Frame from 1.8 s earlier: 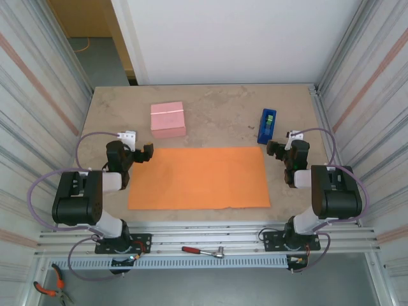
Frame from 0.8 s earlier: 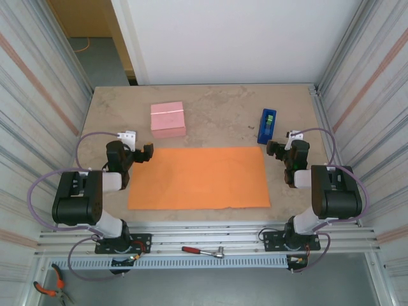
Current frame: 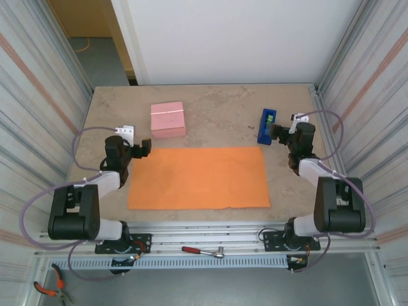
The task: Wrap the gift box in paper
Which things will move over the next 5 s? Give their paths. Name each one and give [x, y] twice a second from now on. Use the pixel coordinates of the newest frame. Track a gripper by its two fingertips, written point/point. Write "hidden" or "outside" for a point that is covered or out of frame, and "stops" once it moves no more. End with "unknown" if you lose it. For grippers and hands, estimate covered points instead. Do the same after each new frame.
pink gift box: [168, 120] [168, 120] [168, 120] [175, 121] [181, 121] [187, 122] [190, 123] [194, 130] [196, 149] [199, 167] [202, 171]
robot's left gripper: [125, 136]/[146, 139] [123, 114]/[145, 114] [135, 109]/[153, 107] [156, 114]/[172, 113] [163, 116]/[179, 115] [166, 118]/[179, 115] [172, 122]/[181, 120] [178, 128]/[187, 127] [179, 152]/[191, 152] [181, 172]/[194, 173] [178, 165]/[193, 166]
robot's right gripper: [276, 125]/[298, 128] [290, 105]/[307, 118] [253, 116]/[269, 126] [237, 117]/[252, 125] [218, 115]/[232, 121] [200, 117]/[213, 123] [197, 121]/[204, 125] [205, 125]/[210, 128] [207, 150]/[213, 152] [210, 168]/[216, 169] [212, 166]/[227, 171]

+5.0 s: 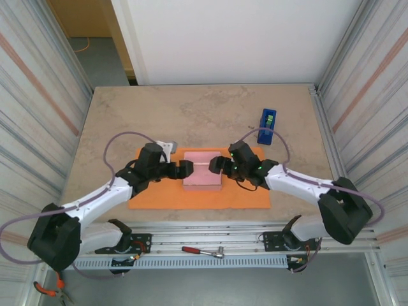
pink gift box: [202, 171] [202, 171] [200, 168] [195, 163] [192, 159] [192, 159] [192, 159] [193, 159] [195, 159] stops
orange wrapping paper: [199, 178] [199, 178] [198, 176] [193, 170] stops
robot's left gripper: [177, 165]/[193, 166] [163, 166]/[177, 162] [165, 166]/[178, 162] [157, 158]/[169, 151] [154, 149]/[168, 143] [163, 156]/[175, 152] [170, 160]/[181, 157] [175, 163]/[184, 160] [177, 164]/[187, 162] stops
robot's right gripper: [212, 166]/[228, 170] [234, 164]/[239, 166] [234, 171]/[234, 171] [225, 161]/[225, 161] [219, 151]/[227, 153] [207, 152]/[220, 156] [205, 157]/[216, 161] [204, 157]/[211, 160] [207, 156]/[213, 159] [209, 160]/[215, 162] [209, 159]/[216, 162]

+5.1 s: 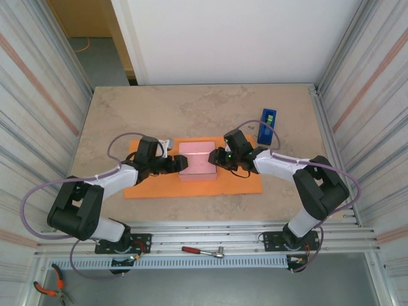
orange wrapping paper: [193, 167] [193, 167] [193, 167] [193, 167] [193, 167] [193, 167] [193, 167] [193, 167] [189, 166] [184, 166] [178, 165]
robot's left gripper: [179, 165]/[189, 163] [180, 165]/[190, 164] [180, 165]/[190, 164] [172, 154]/[188, 153] [164, 150]/[182, 150] [164, 150]/[181, 149] [164, 150]/[181, 149] [164, 150]/[182, 150] [168, 149]/[185, 149] [173, 145]/[189, 143] [176, 147]/[192, 144]
robot's right gripper: [210, 159]/[216, 161] [210, 159]/[217, 161] [209, 159]/[218, 163] [232, 156]/[245, 163] [256, 178]/[271, 188] [255, 186]/[265, 194] [255, 186]/[263, 193] [258, 188]/[258, 189] [244, 172]/[244, 172] [206, 168]/[207, 168] [193, 174]/[194, 174]

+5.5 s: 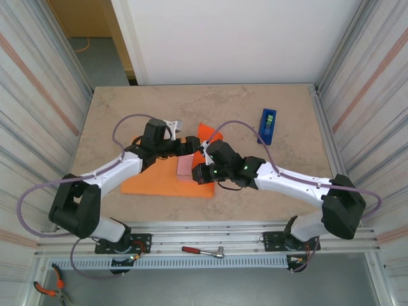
robot's left gripper: [187, 147]/[201, 144] [200, 152]/[204, 152] [198, 152]/[199, 152] [190, 155]/[191, 155] [182, 156]/[190, 156] [174, 155]/[190, 153] [177, 159]/[192, 158] [182, 164]/[194, 162] [183, 164]/[193, 162] [184, 164]/[193, 162] [179, 162]/[190, 159]
robot's right gripper: [192, 174]/[192, 174] [192, 174]/[192, 174] [201, 160]/[209, 160] [206, 159]/[208, 160] [202, 162]/[202, 162] [202, 162]/[202, 162] [201, 162]/[202, 162] [206, 153]/[213, 154] [210, 161]/[221, 163] [207, 155]/[211, 155] [198, 164]/[199, 164]

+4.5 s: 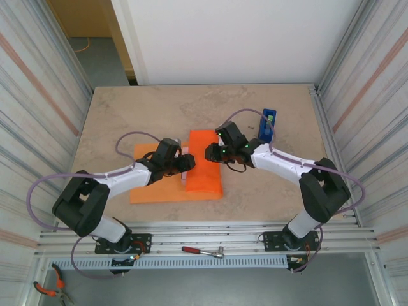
robot's left gripper: [184, 164]/[193, 162] [179, 162]/[190, 159] [179, 152]/[192, 147] [183, 158]/[194, 155] [184, 159]/[193, 156] [187, 156]/[196, 154] [188, 156]/[196, 154] [184, 157]/[194, 154] [143, 176]/[157, 167] [135, 189]/[150, 178] [145, 177]/[159, 169]
robot's right gripper: [207, 154]/[212, 155] [198, 164]/[199, 164] [198, 165]/[199, 165] [201, 163]/[201, 163] [213, 151]/[213, 151] [213, 147]/[213, 148] [208, 147]/[209, 147] stops

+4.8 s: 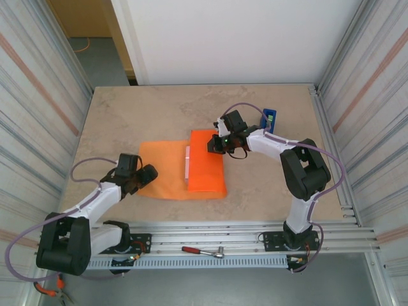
orange wrapping paper: [182, 167] [185, 167] [186, 166] [185, 166] [186, 165] [194, 164] [202, 163] [205, 163] stops
robot's left gripper: [139, 183]/[154, 173] [149, 167]/[163, 160] [148, 153]/[161, 148] [146, 166]/[154, 161] [145, 170]/[149, 168] [155, 165]/[155, 164] [194, 163]/[194, 163] [212, 168]/[212, 168] [215, 171]/[215, 171] stops
robot's right gripper: [208, 150]/[208, 150] [208, 150]/[208, 150] [208, 150]/[208, 150] [208, 150]/[208, 150] [208, 150]/[208, 150] [208, 150]/[208, 150] [208, 150]/[208, 150] [208, 150]/[208, 150] [207, 150]/[208, 150] [208, 149]/[208, 149] [220, 130]/[226, 132]

